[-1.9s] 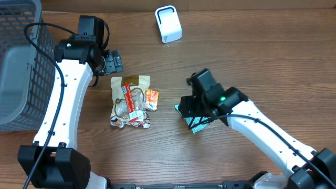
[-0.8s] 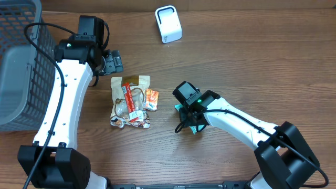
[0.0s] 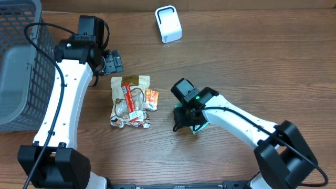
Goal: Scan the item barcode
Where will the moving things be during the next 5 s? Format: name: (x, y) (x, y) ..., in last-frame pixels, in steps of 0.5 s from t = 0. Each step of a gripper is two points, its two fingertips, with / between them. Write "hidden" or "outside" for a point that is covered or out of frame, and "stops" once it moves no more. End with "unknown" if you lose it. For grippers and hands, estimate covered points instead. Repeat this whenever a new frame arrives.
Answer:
teal packet: (192, 115) (192, 115) (177, 113) (171, 112) stops
robot's right gripper: (178, 122)/(191, 119) (182, 122)/(198, 117) (160, 117)/(174, 115) (161, 104)/(177, 101) (177, 96)/(196, 94) (204, 94)/(228, 97) (201, 107)/(224, 104) (203, 108)/(222, 105) (200, 105)/(224, 102) stops

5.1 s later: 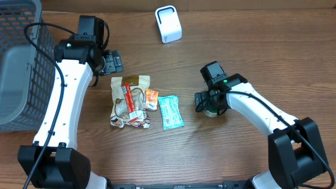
robot's right gripper: (200, 105)/(224, 102) (200, 105)/(224, 102) (200, 105)/(224, 102) (198, 100)/(222, 97) (197, 99)/(221, 96) (203, 106)/(223, 103) stops

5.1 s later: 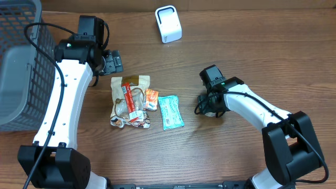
green-lidded jar: (213, 106) (212, 101) (199, 61) (185, 22) (181, 12) (178, 10) (175, 7) (211, 26) (248, 45) (268, 75) (268, 97)
robot's right gripper: (203, 107)/(218, 105) (203, 102)/(218, 100) (205, 60)/(224, 56) (181, 24)/(198, 21) (165, 6)/(180, 2) outside (170, 4)/(183, 3) (169, 3)/(183, 2) (233, 20)/(250, 26) (262, 74)/(276, 83) (259, 92)/(273, 103)

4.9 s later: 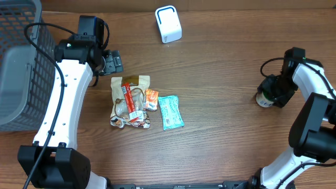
teal packet: (171, 112) (171, 112) (171, 112) (171, 112) (171, 112) (175, 111) (195, 107) stops
robot's left gripper: (88, 69)/(116, 64) (88, 69)/(116, 64) (88, 69)/(116, 64) (88, 69)/(116, 64) (88, 69)/(116, 64) (88, 69)/(116, 64) (88, 69)/(116, 64) (88, 62)/(116, 56) (131, 61)/(131, 61) (166, 84)/(166, 84) (179, 94)/(181, 94)
robot's right gripper: (260, 93)/(272, 102) (262, 82)/(282, 97) (232, 67)/(235, 67) (173, 89)/(173, 89) (173, 99)/(173, 99) (178, 104)/(178, 104) (201, 97)/(202, 97) (216, 95)/(222, 97) (209, 109)/(214, 110) (200, 117)/(204, 118) (205, 100)/(213, 103)

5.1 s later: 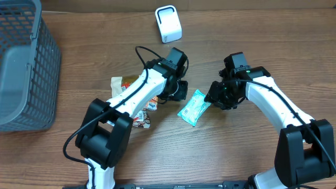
teal packet: (194, 108) (194, 108) (194, 108) (194, 108) (194, 108) (194, 108) (193, 108) (192, 108) (190, 108) (190, 108) (192, 93)
robot's left gripper: (181, 96)/(182, 96) (181, 102)/(184, 102) (182, 104)/(185, 105) (182, 106)/(186, 107) (185, 108)/(187, 108) (185, 108)/(186, 108) (185, 108)/(186, 108) (183, 108)/(185, 108) (165, 84)/(169, 85) (128, 62)/(135, 62) (100, 63)/(125, 59)
robot's right gripper: (205, 99)/(213, 103) (204, 100)/(212, 103) (204, 100)/(212, 103) (203, 101)/(211, 104) (203, 100)/(211, 103) (202, 100)/(212, 103) (198, 100)/(205, 102) (199, 101)/(200, 101) (198, 103)/(199, 103) (198, 102)/(198, 103) (198, 95)/(198, 95)

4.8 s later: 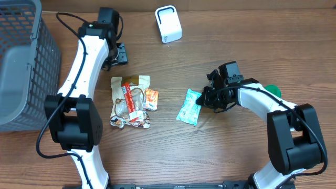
teal packet: (190, 107) (195, 73) (195, 26) hidden hidden (174, 3) (170, 6) (169, 9) (168, 13) (174, 23) (205, 62)
robot's right gripper: (198, 101)/(198, 101) (205, 63)/(205, 63) (216, 10)/(216, 10) outside (176, 0)/(176, 0) outside (176, 6)/(176, 6) (171, 12)/(171, 12) (167, 18)/(167, 18) (169, 16)/(169, 16) (209, 46)/(209, 46)

